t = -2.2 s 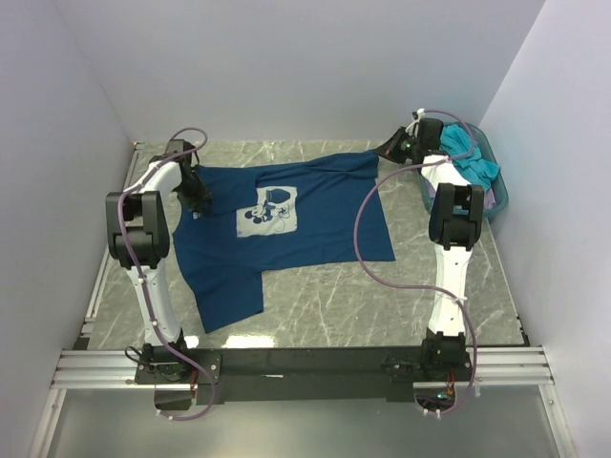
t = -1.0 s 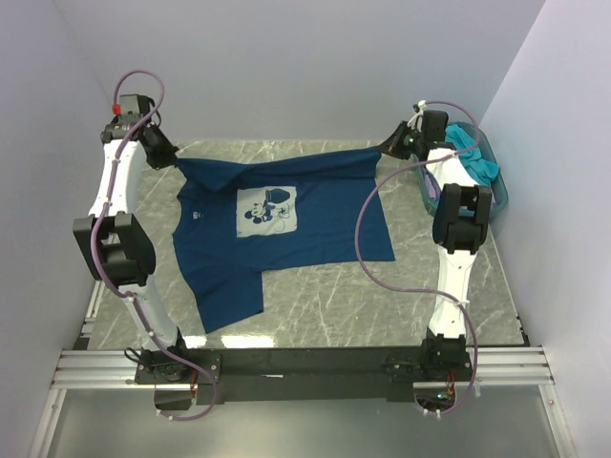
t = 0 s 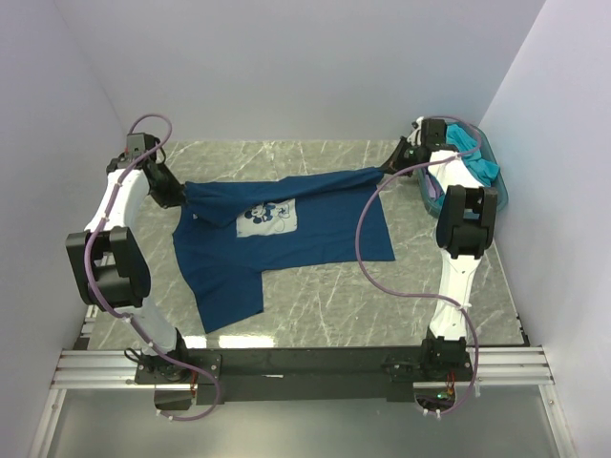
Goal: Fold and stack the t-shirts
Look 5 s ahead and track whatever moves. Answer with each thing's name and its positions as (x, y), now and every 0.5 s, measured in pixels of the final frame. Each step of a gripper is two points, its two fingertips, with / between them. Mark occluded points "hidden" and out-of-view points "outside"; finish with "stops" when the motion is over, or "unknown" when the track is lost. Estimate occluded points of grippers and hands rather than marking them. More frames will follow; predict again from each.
robot's left gripper: (186, 202)/(186, 202) (182, 200)/(182, 200) (184, 199)/(184, 199) (183, 197)/(183, 197) (175, 181)/(175, 181) (180, 206)/(180, 206) (187, 218)/(187, 218) (196, 220)/(196, 220) (209, 219)/(209, 219) (219, 219)/(219, 219) (218, 214)/(218, 214)
robot's right gripper: (380, 170)/(380, 170) (382, 183)/(382, 183) (383, 190)/(383, 190) (383, 194)/(383, 194) (380, 195)/(380, 195) (380, 196)/(380, 196) (377, 201)/(380, 202) (348, 194)/(358, 196) (341, 209)/(351, 210) (331, 208)/(341, 208) (317, 211)/(326, 210)

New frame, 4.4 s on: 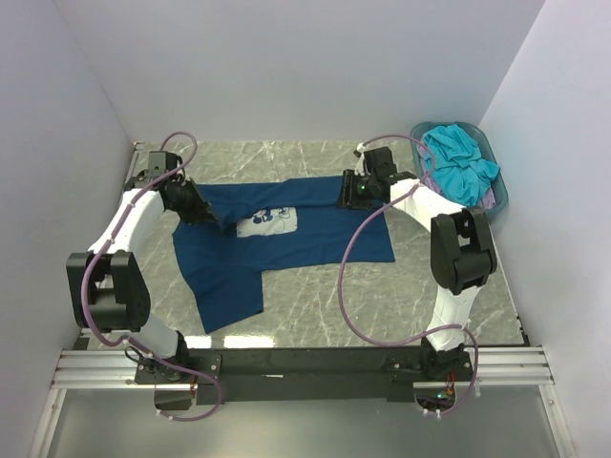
robot's left gripper: (218, 219)/(218, 219) (219, 219)/(219, 219) (216, 194)/(217, 194) (201, 204)/(218, 190) (212, 225)/(224, 217) (214, 220)/(221, 215) (215, 227)/(222, 221) (221, 224)/(222, 224) (226, 223)/(227, 223) (247, 237)/(250, 235) (227, 243)/(240, 230)
robot's right gripper: (336, 206)/(345, 207) (320, 211)/(329, 210) (316, 213)/(325, 212) (317, 218)/(326, 217) (328, 226)/(338, 224) (334, 236)/(343, 234) (334, 239)/(344, 237) (334, 239)/(344, 237) (334, 239)/(344, 237) (334, 239)/(343, 237) (330, 237)/(339, 235)

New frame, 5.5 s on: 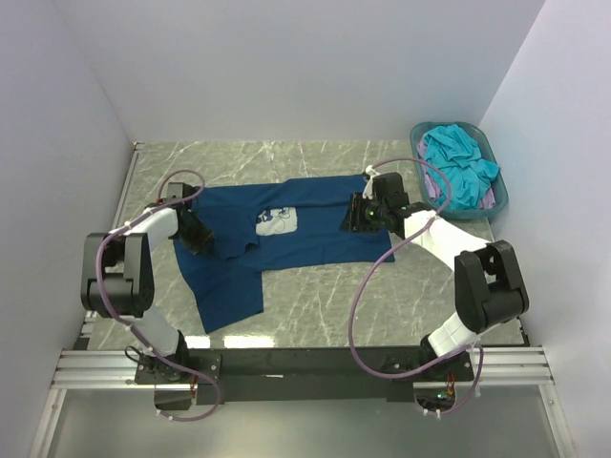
navy blue t-shirt with white print: (269, 236) (269, 236) (266, 237) (264, 238) (263, 239) (262, 239) (258, 237) stops
robot's left gripper: (208, 251)/(213, 246) (209, 247)/(211, 245) (204, 246)/(204, 246) (184, 247)/(199, 235) (171, 206)/(179, 198) (179, 203)/(182, 200) (172, 199)/(173, 198) (161, 199)/(174, 184) (204, 221)/(217, 213) (215, 234)/(228, 226) (236, 243)/(252, 235)
robot's right gripper: (340, 228)/(350, 228) (341, 231)/(350, 232) (341, 232)/(351, 232) (352, 230)/(361, 232) (358, 189)/(366, 193) (354, 187)/(361, 192) (364, 185)/(370, 190) (361, 178)/(368, 182) (340, 189)/(346, 192) (355, 196)/(361, 200) (372, 186)/(379, 191)

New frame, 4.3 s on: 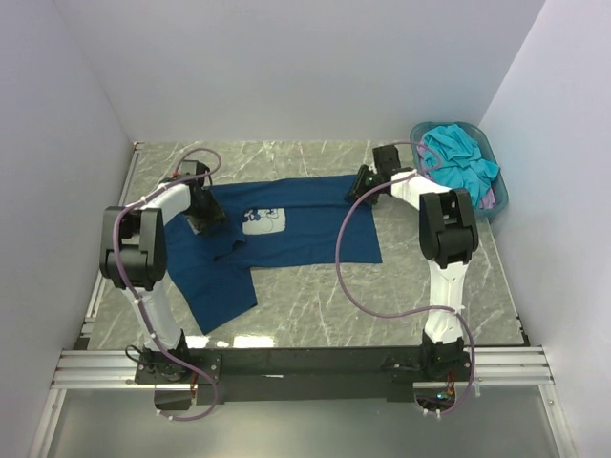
robot's left gripper: (210, 234)/(223, 226) (237, 240)/(251, 232) (213, 241)/(230, 231) (199, 234)/(222, 222) (217, 226)/(242, 227) (236, 231)/(247, 237) (234, 236)/(245, 242) (235, 238)/(238, 240) (244, 239)/(244, 239) (245, 243)/(257, 248) (203, 251)/(217, 244)
robot's right gripper: (346, 198)/(352, 201) (369, 190)/(376, 195) (346, 185)/(353, 188) (313, 221)/(321, 223) (325, 238)/(332, 241) (340, 238)/(347, 241) stops

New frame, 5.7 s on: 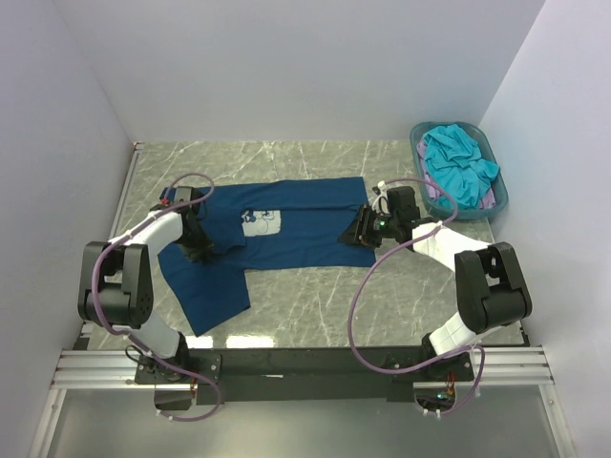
robot's left gripper: (202, 261)/(207, 257) (200, 255)/(200, 255) (197, 265)/(197, 265) (188, 268)/(205, 259) (185, 248)/(199, 241) (187, 248)/(196, 243) (184, 247)/(193, 242) (186, 241)/(208, 228) (186, 229)/(204, 218) (218, 231)/(235, 224) (235, 228)/(253, 220)
robot's right gripper: (338, 239)/(345, 242) (338, 239)/(344, 242) (339, 242)/(345, 245) (349, 239)/(357, 242) (355, 243)/(363, 245) (356, 246)/(364, 248) (374, 243)/(382, 245) (380, 240)/(389, 243) (340, 225)/(348, 226) (341, 228)/(349, 229) (358, 223)/(366, 225)

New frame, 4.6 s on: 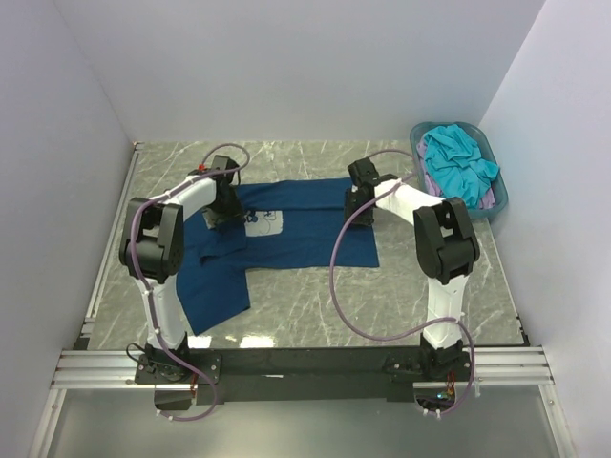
robot's left gripper: (221, 231)/(238, 224) (237, 226)/(256, 218) (186, 226)/(207, 210) (167, 280)/(182, 266) (172, 268)/(181, 260) (181, 259)/(181, 259) (178, 272)/(178, 272) (176, 270)/(176, 270) (176, 271)/(176, 271) (176, 271)/(176, 271) (171, 265)/(171, 265)
robot's right gripper: (347, 227)/(355, 228) (359, 223)/(367, 225) (370, 237)/(381, 240) (375, 254)/(386, 256) (374, 255)/(385, 257) (376, 254)/(387, 257) (381, 255)/(391, 258) (381, 259)/(391, 261) (382, 260)/(391, 262) (388, 261)/(388, 261) (393, 254)/(393, 254)

